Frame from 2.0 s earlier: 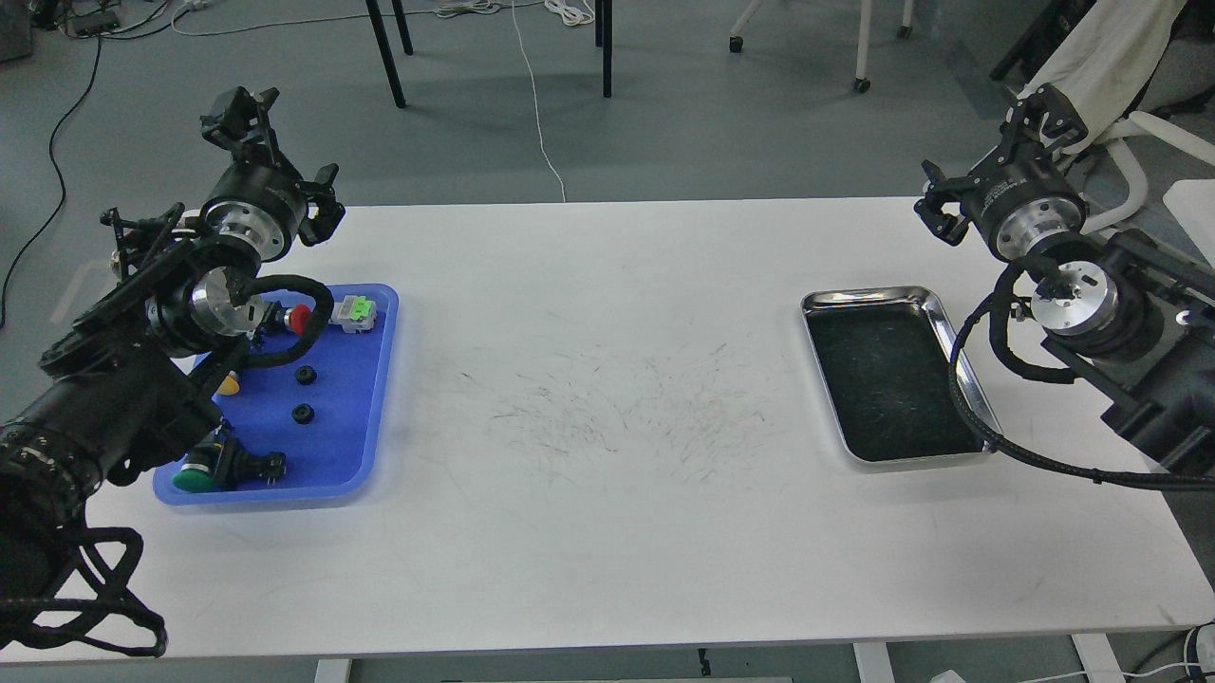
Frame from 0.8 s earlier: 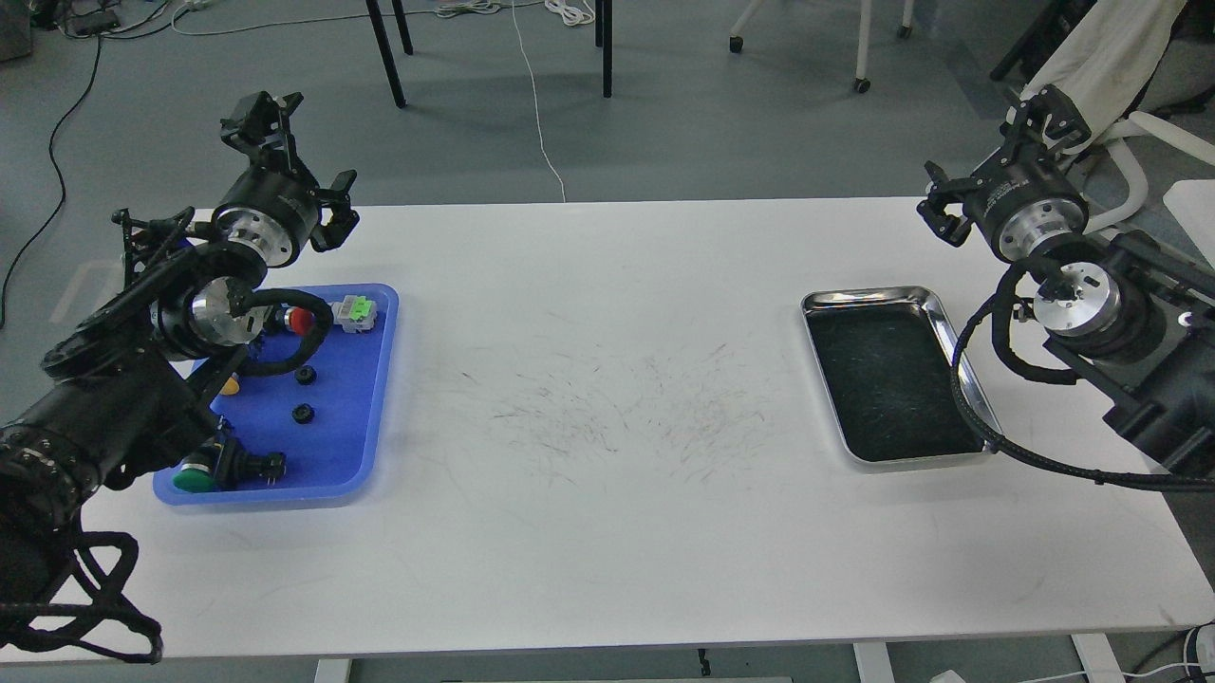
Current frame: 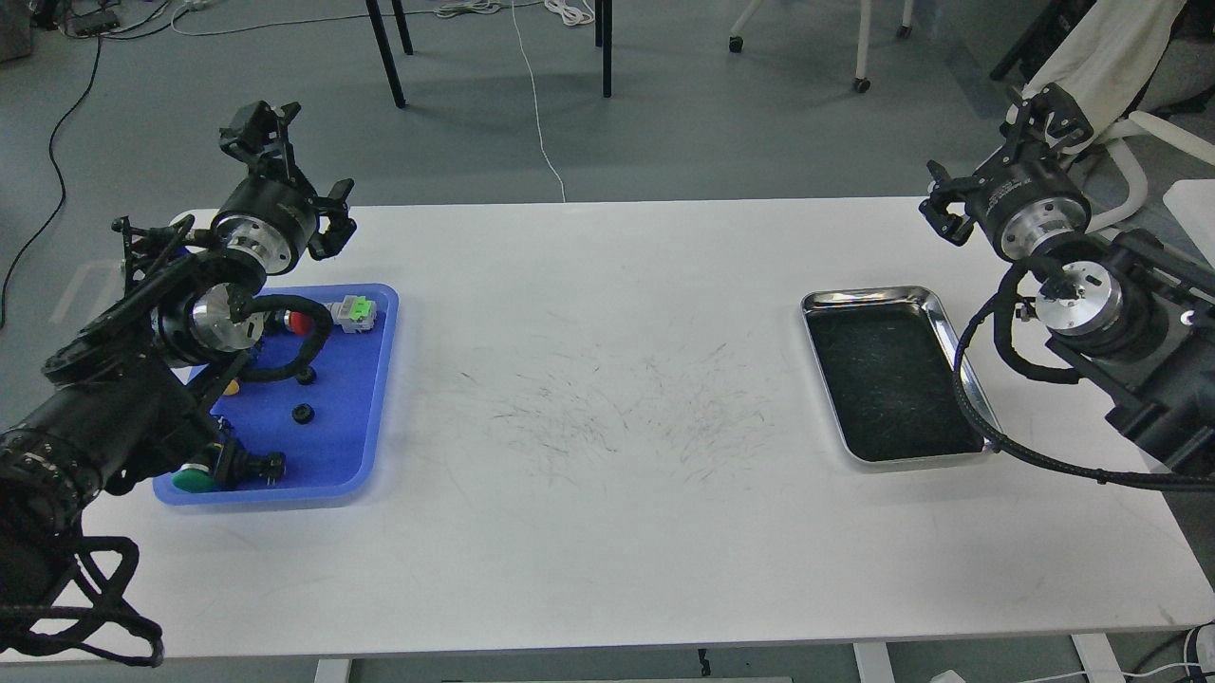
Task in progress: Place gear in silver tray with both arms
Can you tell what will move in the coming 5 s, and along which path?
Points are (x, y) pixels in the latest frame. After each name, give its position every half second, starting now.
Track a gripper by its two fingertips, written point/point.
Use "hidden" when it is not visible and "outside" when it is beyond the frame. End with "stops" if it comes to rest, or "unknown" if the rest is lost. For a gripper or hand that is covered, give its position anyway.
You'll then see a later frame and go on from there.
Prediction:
robot's left gripper: (296, 111)/(348, 179) (279, 110)/(332, 178) (275, 104)/(323, 173) (283, 102)/(321, 173) (248, 79)/(290, 149) (284, 108)/(310, 178) (348, 145)/(330, 204) (232, 57)/(226, 123) (252, 76)/(254, 143) (343, 224)/(291, 235) (345, 159)/(300, 174)
robot's right gripper: (1015, 92)/(943, 160) (1007, 102)/(937, 170) (1008, 101)/(938, 169) (1009, 103)/(939, 171) (1007, 104)/(937, 172) (1007, 107)/(938, 175) (1007, 110)/(939, 177) (1000, 118)/(932, 185) (996, 121)/(929, 188) stops

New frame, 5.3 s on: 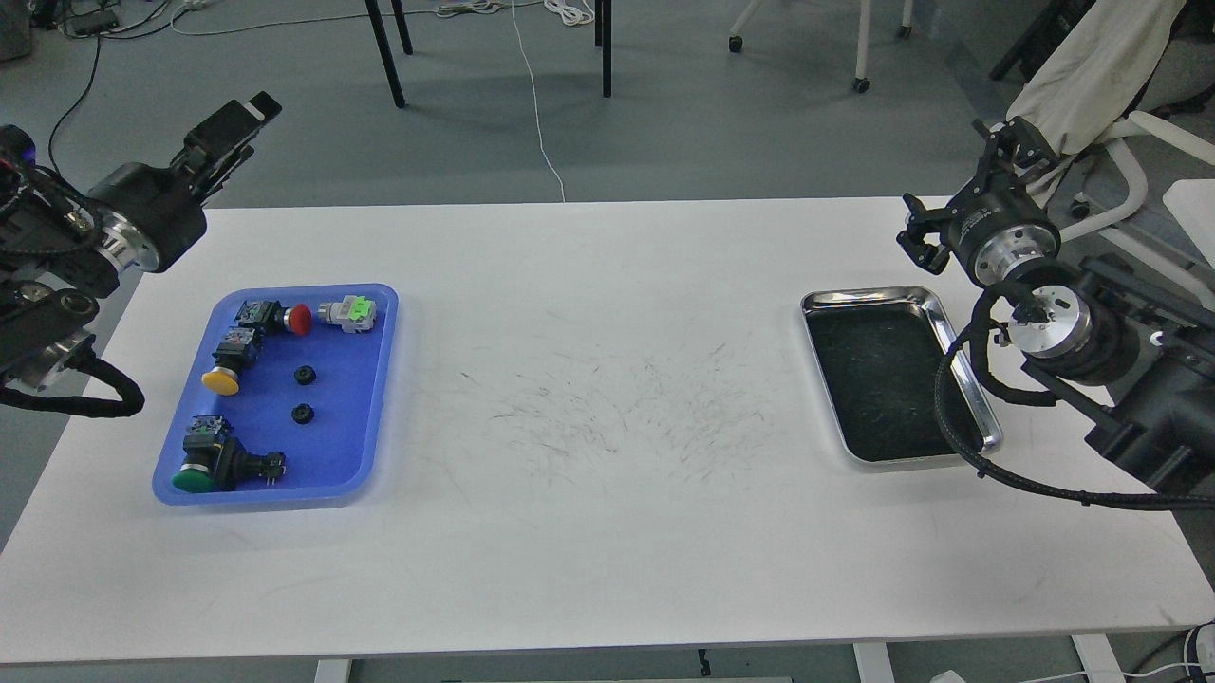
robot's left gripper: (273, 100)/(250, 141) (389, 271)/(347, 285) (336, 321)/(291, 317) (312, 356)/(272, 353) (327, 359)/(288, 356) (332, 360)/(292, 357) (349, 366)/(313, 362) (334, 364)/(294, 360) (337, 376)/(297, 372) (329, 384)/(289, 380) (342, 381)/(304, 377)
robot's right gripper: (983, 126)/(917, 192) (985, 129)/(920, 195) (989, 130)/(923, 196) (988, 131)/(922, 197) (988, 131)/(924, 198) (989, 136)/(925, 203) (988, 142)/(925, 208) (984, 141)/(922, 208) (986, 147)/(924, 214) stops

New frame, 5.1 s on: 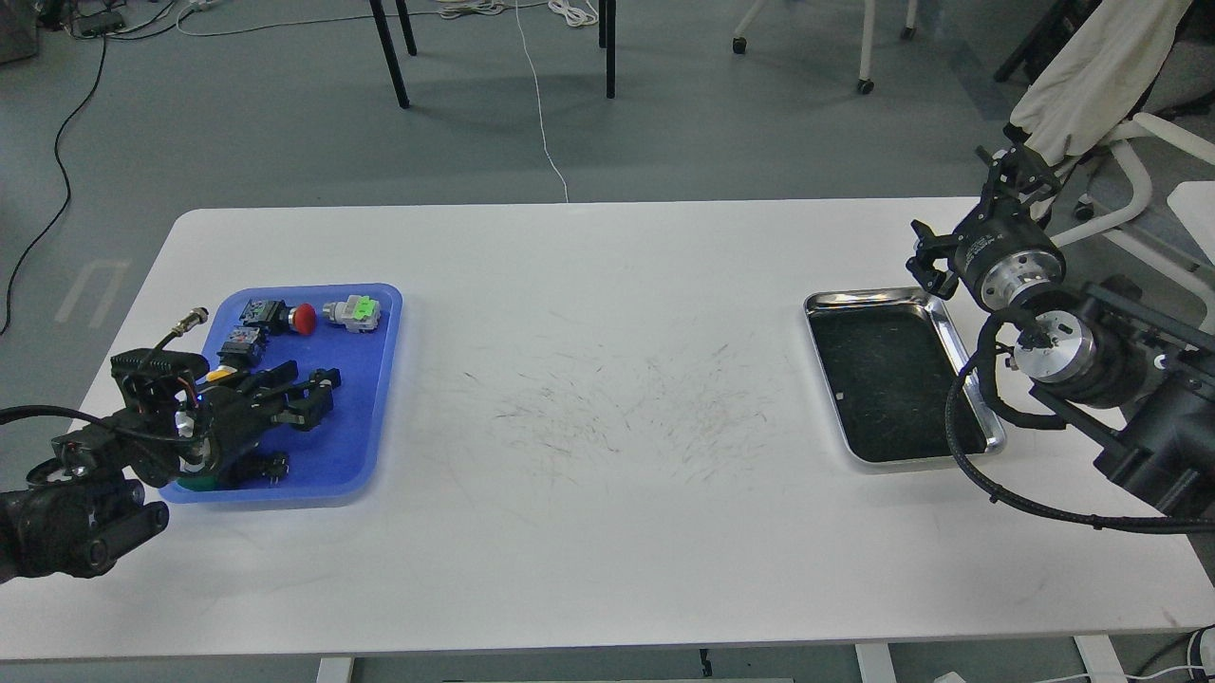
small black gear: hidden hidden (306, 376) (306, 374) (280, 346) (300, 254) (442, 249) (622, 315) (651, 345) (658, 369) (671, 389)
robot's left gripper: (345, 384)/(307, 378) (340, 394)/(303, 383) (326, 386)/(301, 378) (318, 378)/(309, 375) (284, 354)/(280, 353) (293, 255)/(289, 254) (480, 235)/(479, 235) (675, 316)/(675, 316) (648, 340)/(648, 340) (679, 402)/(677, 401) (689, 420)/(687, 417)
robot's right gripper: (987, 152)/(926, 219) (985, 153)/(926, 219) (986, 153)/(926, 220) (986, 154)/(926, 220) (982, 161)/(925, 227) (982, 162)/(925, 228) (968, 168)/(915, 236) (977, 150)/(926, 220) (977, 136)/(929, 209) stops

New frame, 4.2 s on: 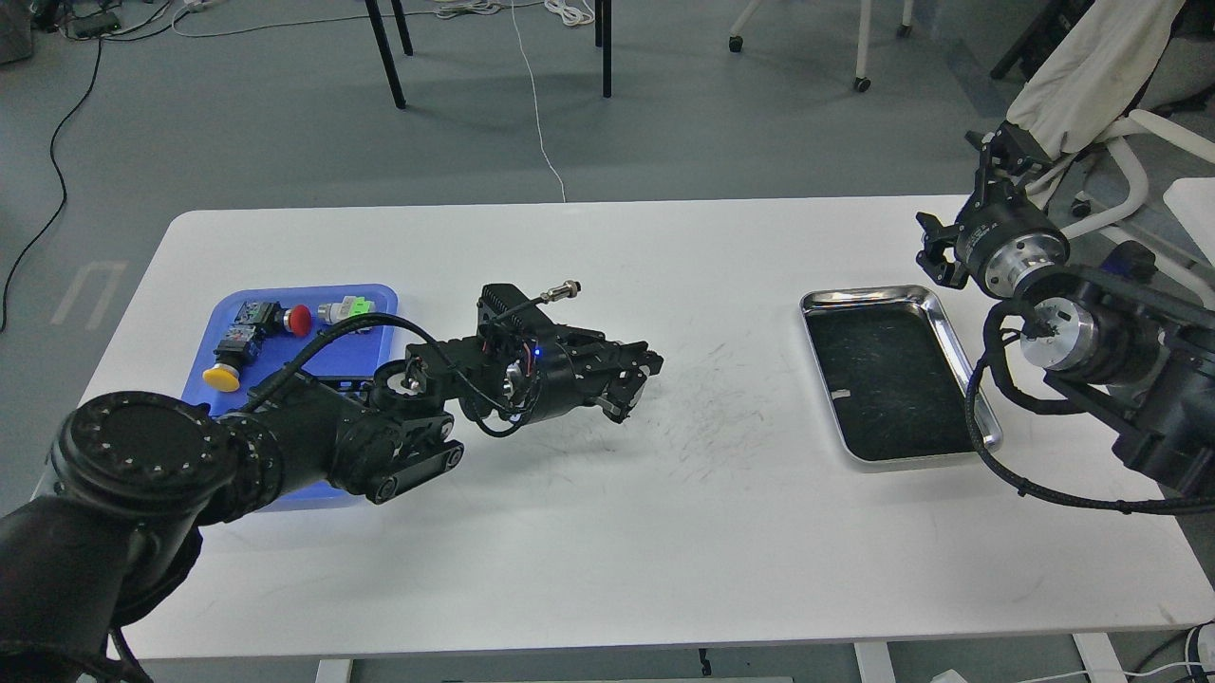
small black gear: (651, 359) (665, 379) (678, 399) (686, 417) (687, 438) stops
robot's left gripper: (653, 357)/(653, 357) (691, 414)/(689, 413) (692, 420)/(685, 412) (700, 420)/(676, 396) (707, 387)/(677, 361) (709, 248)/(659, 231) (455, 147)/(409, 168) (310, 108)/(310, 171) (238, 56)/(274, 135) stops
robot's right gripper: (976, 137)/(929, 211) (978, 135)/(931, 208) (977, 138)/(931, 211) (975, 136)/(930, 209) (964, 134)/(925, 209) (930, 115)/(911, 195) (805, 124)/(836, 187) (691, 213)/(753, 238) (673, 332)/(736, 303) (694, 408)/(739, 356) (703, 437)/(738, 388)

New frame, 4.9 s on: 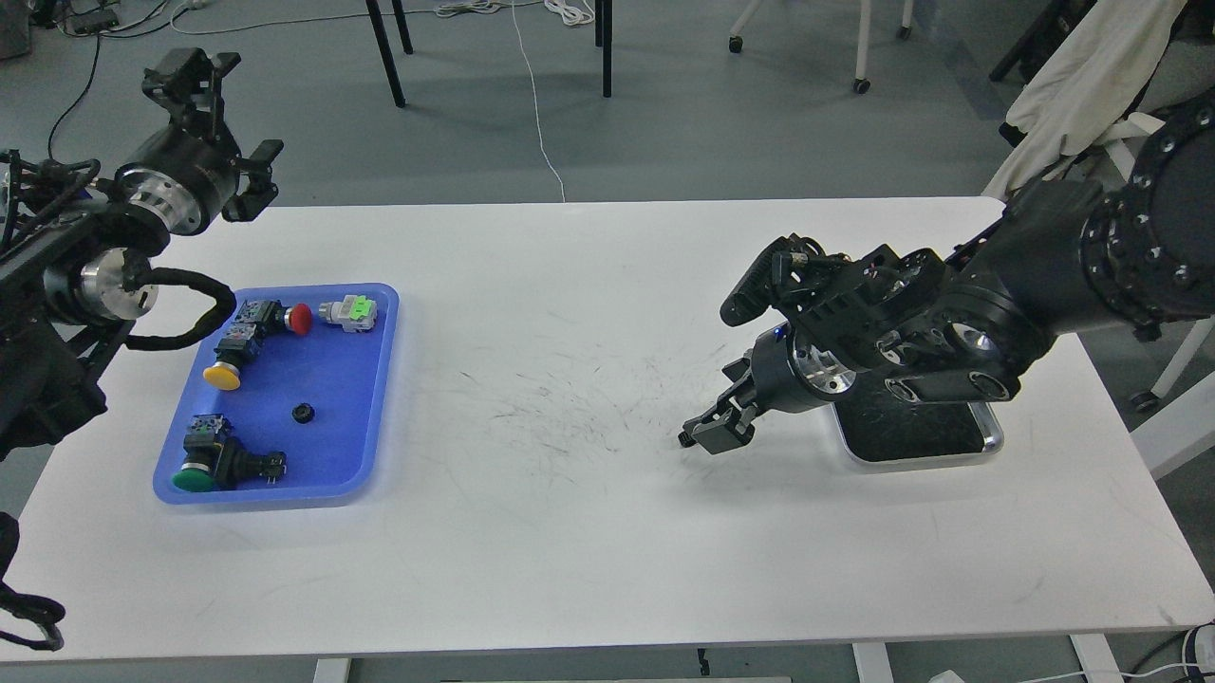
small black gear: (687, 438) (687, 438) (687, 438) hidden (687, 438) (687, 439) (686, 440) (688, 436) (694, 414) (749, 387) (854, 377)
robot's left gripper: (234, 60)/(277, 139) (236, 59)/(280, 137) (231, 54)/(276, 133) (226, 53)/(272, 131) (218, 51)/(265, 129) (214, 63)/(261, 139) (212, 64)/(260, 140) (210, 78)/(258, 152) (208, 86)/(255, 160) stops
robot's right gripper: (698, 434)/(734, 383) (710, 431)/(742, 388) (672, 417)/(707, 374) (664, 449)/(699, 407) (673, 459)/(707, 419) (681, 455)/(705, 427) (684, 451)/(701, 431) (689, 445)/(696, 437) (692, 427)/(692, 426) (727, 393)/(728, 392) (873, 378)/(874, 377)

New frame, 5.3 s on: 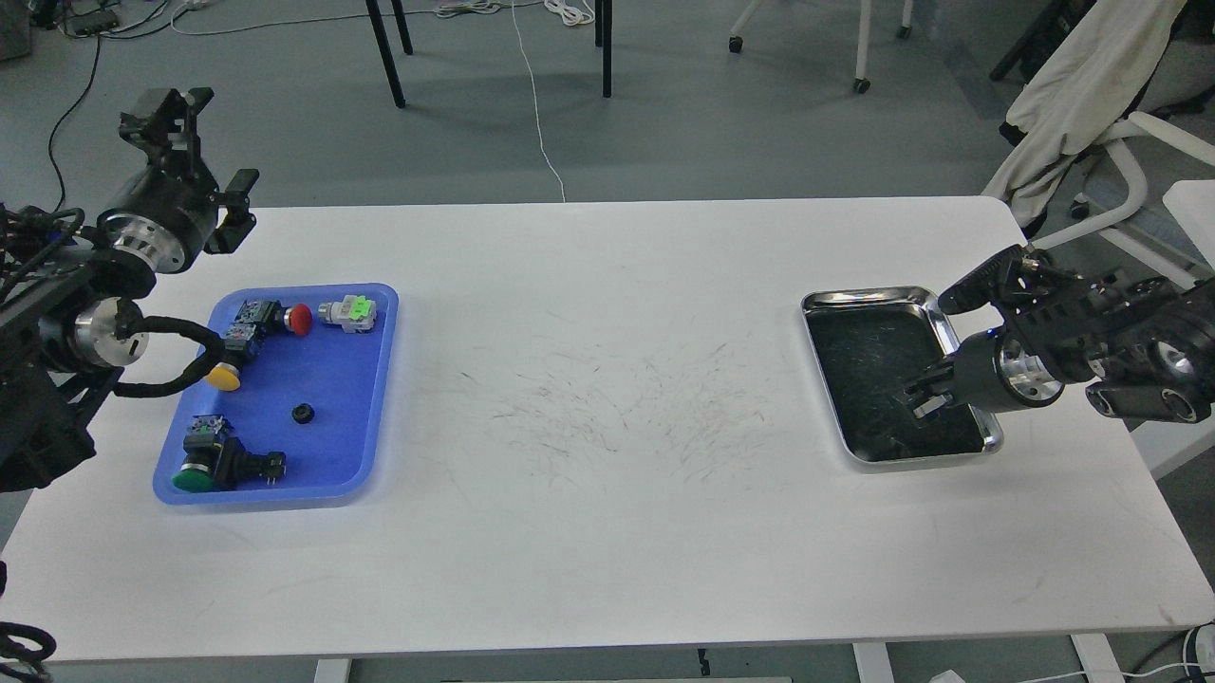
small black gear: (907, 397) (904, 417) (898, 438) stops
robot's left gripper: (206, 95)/(252, 168) (207, 101)/(252, 174) (207, 102)/(252, 175) (189, 96)/(233, 172) (189, 94)/(231, 176) (351, 251)/(338, 307) (365, 338)/(329, 353) (321, 360)/(271, 345) (355, 398)/(315, 375) (332, 415)/(293, 390) (326, 417)/(293, 397)
robot's right gripper: (903, 398)/(904, 398) (894, 422)/(919, 403) (881, 411)/(918, 385) (815, 273)/(867, 263) (861, 107)/(895, 150) (996, 28)/(985, 105) (1018, 25)/(1000, 105) stops

